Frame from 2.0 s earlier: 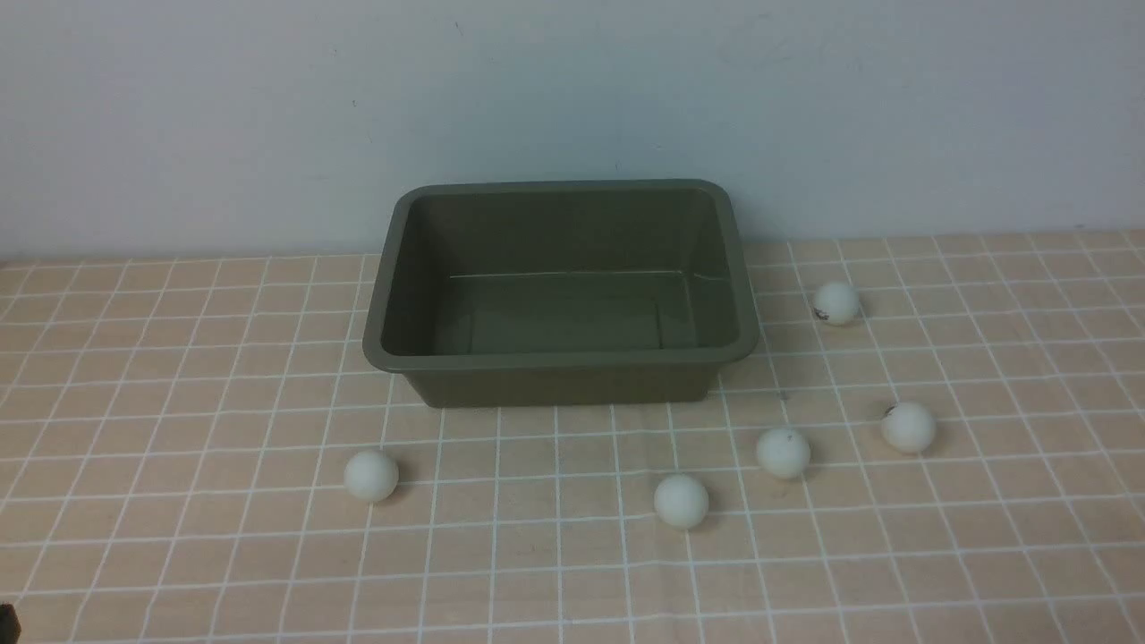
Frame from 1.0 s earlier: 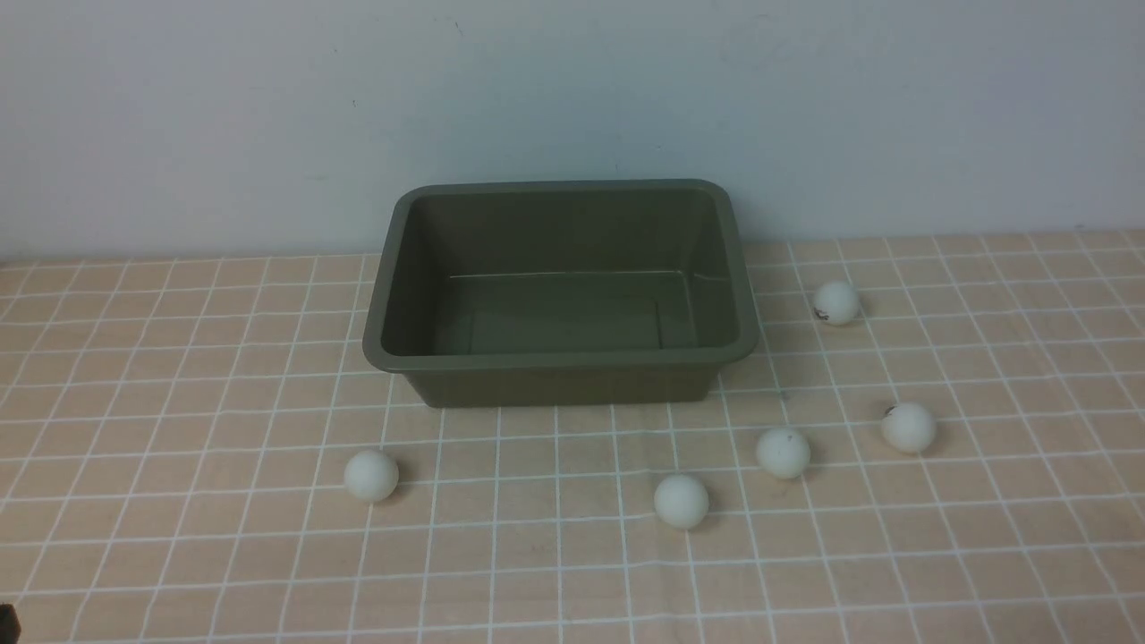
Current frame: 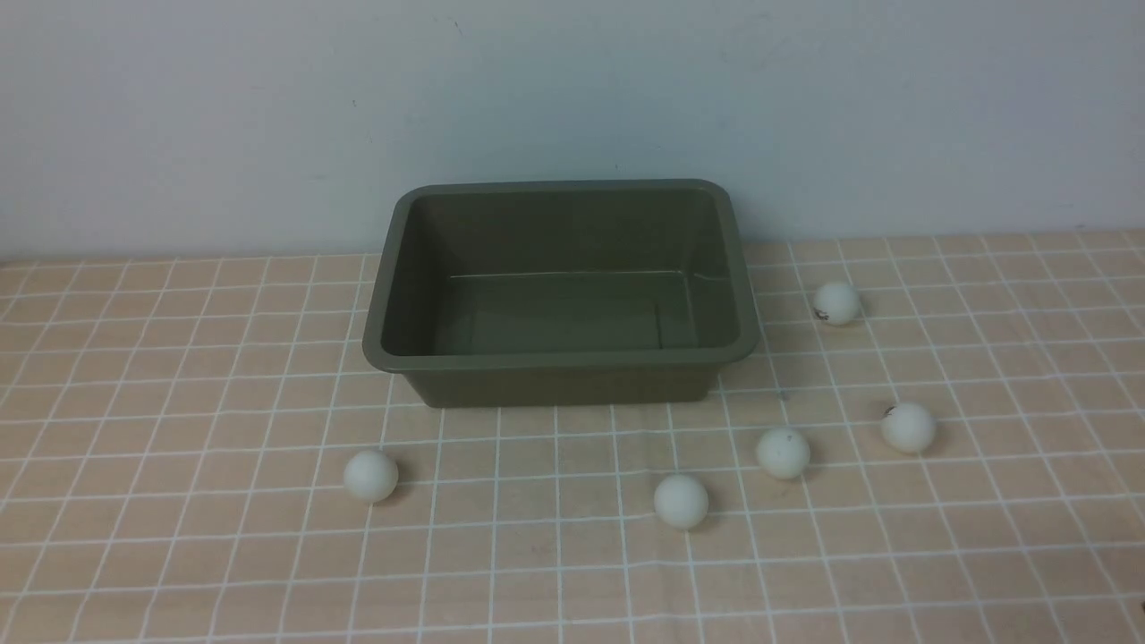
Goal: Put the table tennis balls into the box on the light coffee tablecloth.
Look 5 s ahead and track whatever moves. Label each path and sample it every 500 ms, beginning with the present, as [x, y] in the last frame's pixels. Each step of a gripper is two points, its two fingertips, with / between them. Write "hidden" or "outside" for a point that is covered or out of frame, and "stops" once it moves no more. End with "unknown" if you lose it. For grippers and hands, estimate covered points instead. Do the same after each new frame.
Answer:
robot's left gripper: outside outside outside outside [81, 430]/[81, 430] [263, 457]/[263, 457] [94, 370]/[94, 370] [203, 459]/[203, 459] [351, 338]/[351, 338] outside [138, 391]/[138, 391]
robot's right gripper: outside outside outside outside [1136, 481]/[1136, 481] [1138, 591]/[1138, 591] outside outside [1103, 329]/[1104, 329] stops

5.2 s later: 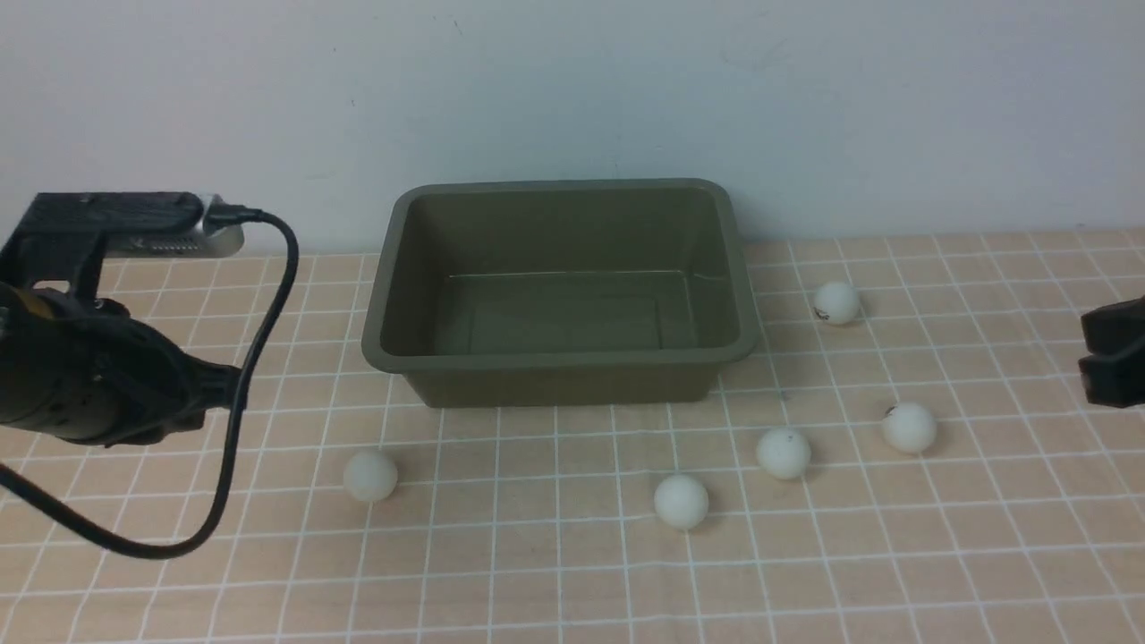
white table tennis ball: [370, 476] [370, 476] [370, 476] [370, 476] [370, 476] [373, 476] hidden [433, 304] [432, 297] [431, 284] [446, 354]
robot's left gripper: [193, 411]/[193, 411] [304, 412]/[334, 413] [319, 432]/[381, 449] [336, 441]/[395, 457] [344, 449]/[402, 463] [358, 467]/[404, 474] [393, 490]/[429, 495] [409, 438]/[442, 451] [374, 145]/[416, 154] [421, 269]/[455, 284] [420, 264]/[465, 289]
robot's right gripper: [1103, 331]/[1104, 331] [1102, 344]/[1102, 344] [1101, 349]/[1102, 349] [1101, 352]/[1101, 352] [1101, 352]/[1101, 352] [1101, 354]/[1101, 354] [1101, 355]/[1101, 355] [1100, 364]/[1101, 364] [1095, 368]/[1095, 368] [1088, 378]/[1088, 378] [1087, 388]/[1087, 388]

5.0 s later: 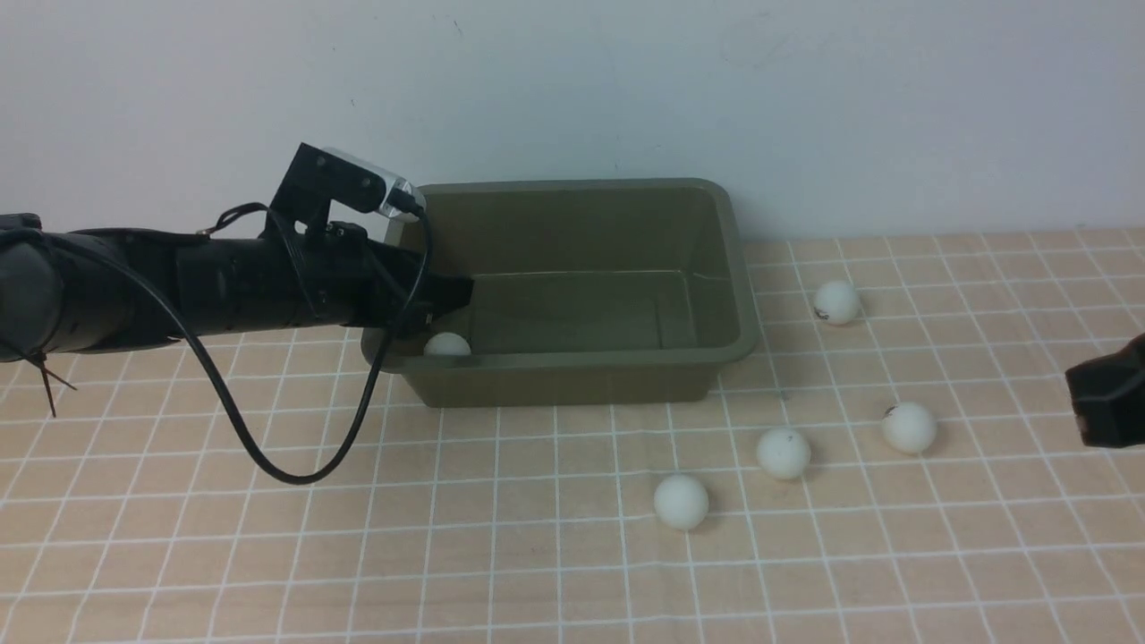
white table tennis ball: [909, 426] [909, 426] [909, 426] [909, 426] [909, 426] [909, 426] [909, 426] [909, 426] [909, 426] [910, 426] [908, 392]
robot's left gripper: [420, 264]/[465, 289] [425, 155]/[450, 170] [287, 129]/[287, 129] [137, 278]/[137, 278] [140, 565]/[140, 565] [145, 580]/[145, 580] stops
robot's right gripper: [1087, 388]/[1087, 388] [1079, 361]/[1080, 361] [1078, 350]/[1079, 350] [1008, 343]/[1008, 343] [959, 333]/[959, 332] [947, 360]/[947, 360] [925, 373]/[954, 366] [882, 386]/[961, 367] [880, 416]/[955, 395] [875, 432]/[947, 413] [888, 431]/[933, 418]

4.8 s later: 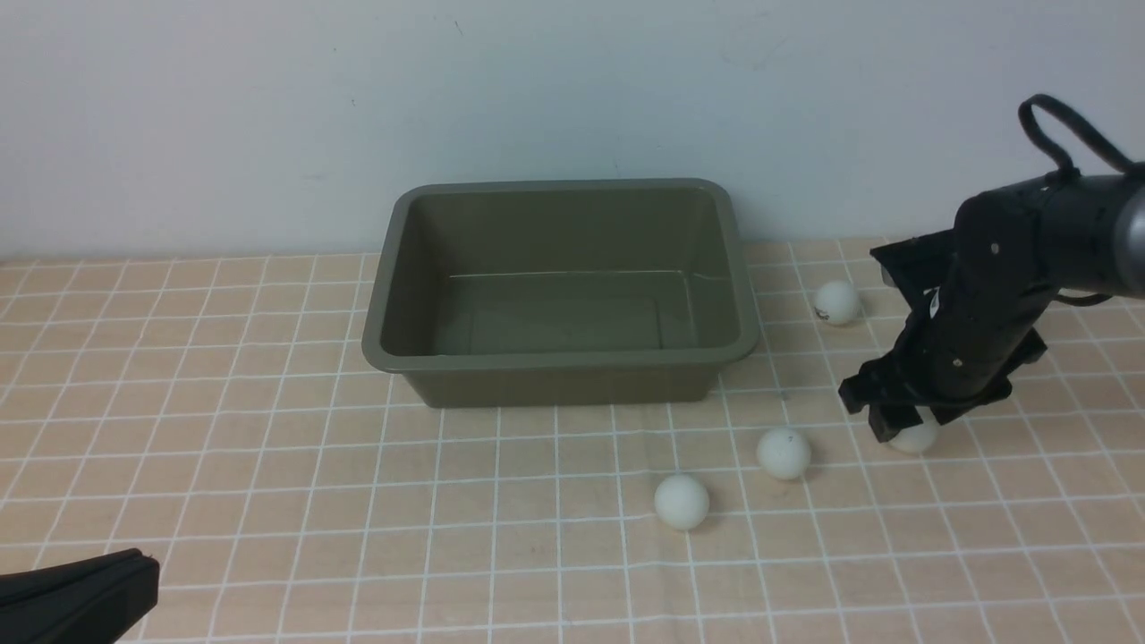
white table tennis ball: [912, 426] [901, 342] [757, 266] [672, 309] [676, 352] hidden hidden hidden hidden hidden hidden
robot's left gripper: [145, 579]/[145, 579] [145, 579]/[145, 579] [139, 564]/[139, 564] [139, 564]/[139, 564] [139, 564]/[139, 564] [133, 549]/[133, 549] [137, 549]/[137, 549] [144, 547]/[144, 547] stops
robot's right gripper: [882, 431]/[938, 416] [885, 388]/[931, 376] [708, 237]/[751, 229] [641, 285]/[684, 273] [665, 219]/[723, 195] [821, 205]/[888, 186] [814, 272]/[877, 259] [810, 281]/[872, 269] [808, 304]/[867, 290] [807, 317]/[862, 302] [819, 316]/[860, 305]

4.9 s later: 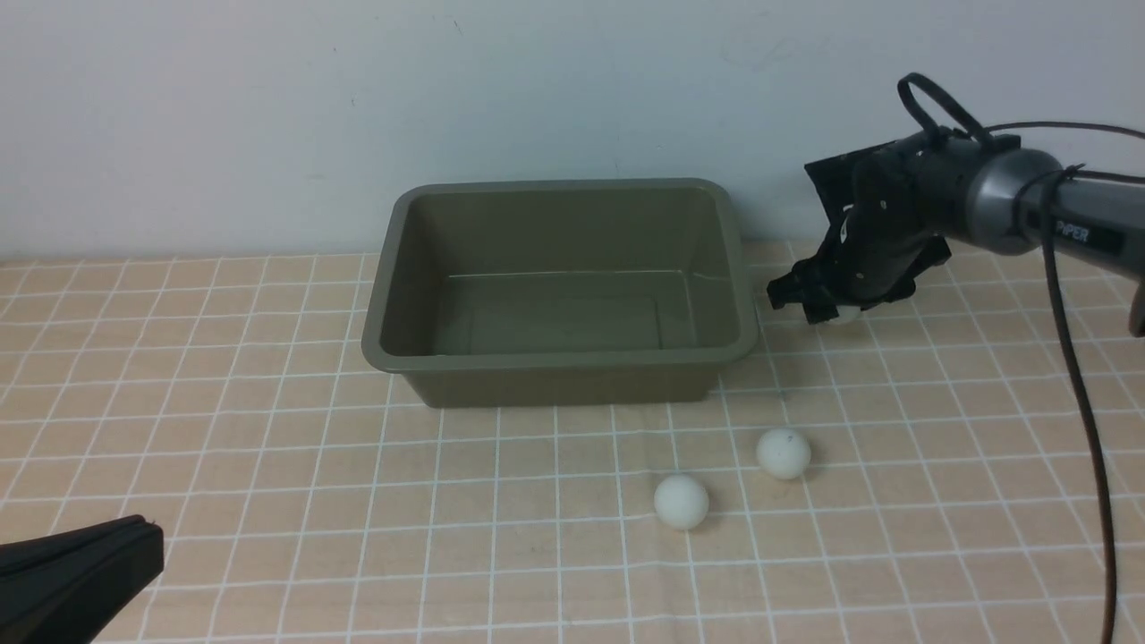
white table tennis ball: hidden hidden hidden [673, 365] [635, 364] [596, 364] [558, 363] [535, 364] [512, 366] [495, 367] [500, 366]
white table tennis ball: [841, 301] [848, 211] [696, 280] [544, 349] [515, 345] [487, 342] [458, 338] [459, 334] stops
robot's left gripper: [151, 545]/[151, 545] [145, 533]/[145, 533] [144, 530]/[144, 530] [144, 530]/[144, 530] [152, 528]/[152, 528] [154, 534]/[154, 534] [160, 536]/[160, 536] [181, 557]/[181, 557] stops
robot's right gripper: [815, 315]/[856, 304] [820, 219]/[867, 211] [654, 241]/[694, 235] [624, 292]/[673, 281] [685, 214]/[737, 190] [796, 302]/[853, 278] [819, 437]/[869, 414] [797, 442]/[843, 418] [779, 438]/[837, 407] [764, 438]/[820, 409] [753, 452]/[809, 424]

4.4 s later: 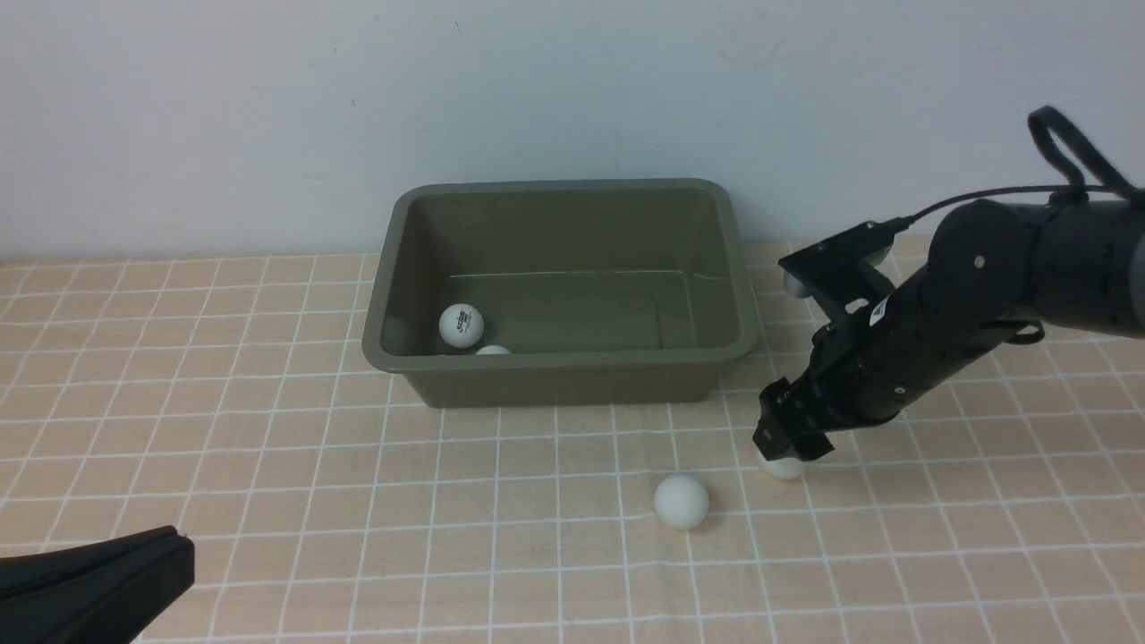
white table tennis ball: [782, 453] [782, 460] [783, 468] [784, 463] [708, 289] [669, 256] [607, 296] [562, 305] [535, 290] [519, 276] [546, 277]
robot's right gripper: [770, 447]/[827, 416] [754, 446]/[809, 418] [755, 461]/[803, 438] [764, 477]/[800, 459] [682, 270]/[721, 262] [644, 239]/[681, 231] [630, 270]/[677, 257] [623, 168]/[677, 165] [702, 338]/[762, 323] [653, 499]/[706, 448] [645, 498]/[695, 449]

